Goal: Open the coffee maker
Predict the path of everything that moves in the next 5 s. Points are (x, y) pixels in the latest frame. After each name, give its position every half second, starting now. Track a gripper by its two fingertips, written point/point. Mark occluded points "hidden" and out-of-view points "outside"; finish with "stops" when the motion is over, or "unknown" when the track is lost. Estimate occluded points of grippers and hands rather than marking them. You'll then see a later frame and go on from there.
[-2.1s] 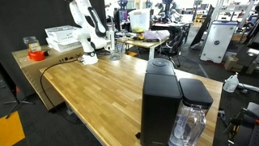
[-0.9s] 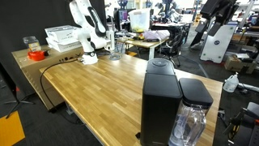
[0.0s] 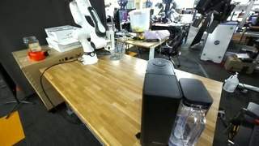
gripper: (208, 32)/(195, 27) (200, 35)/(187, 29) (201, 34)/(187, 28) (196, 30)/(183, 25) (187, 37)/(174, 33) (179, 43)/(167, 41) (179, 42)/(167, 40) (179, 42)/(166, 41) (173, 50)/(162, 50) (167, 51)/(157, 50) (169, 53)/(163, 48)

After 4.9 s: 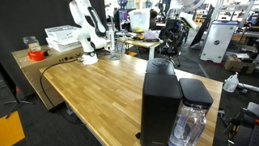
gripper: (169, 52)/(161, 49) (169, 53)/(162, 47) (168, 53)/(162, 47) (166, 56)/(161, 49) (163, 58)/(159, 50) (159, 60)/(156, 52) (158, 60)/(155, 52) (158, 60)/(155, 52) (157, 60)/(154, 52) (156, 60)/(155, 57) (157, 59)/(157, 59)

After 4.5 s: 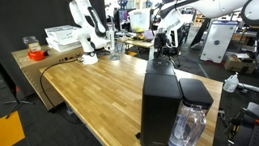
black coffee maker lid: (160, 67) (160, 67) (160, 67) (160, 67) (160, 67) (160, 67) (160, 66) (159, 63) (159, 61) stops
gripper: (156, 60)/(155, 56) (157, 59)/(157, 59) (157, 61)/(157, 60) (158, 63)/(158, 63) (160, 66)/(160, 66) (159, 64)/(159, 64) (159, 63)/(159, 63) (155, 51)/(155, 51) (153, 46)/(153, 46) (157, 45)/(157, 45) (165, 35)/(165, 35)

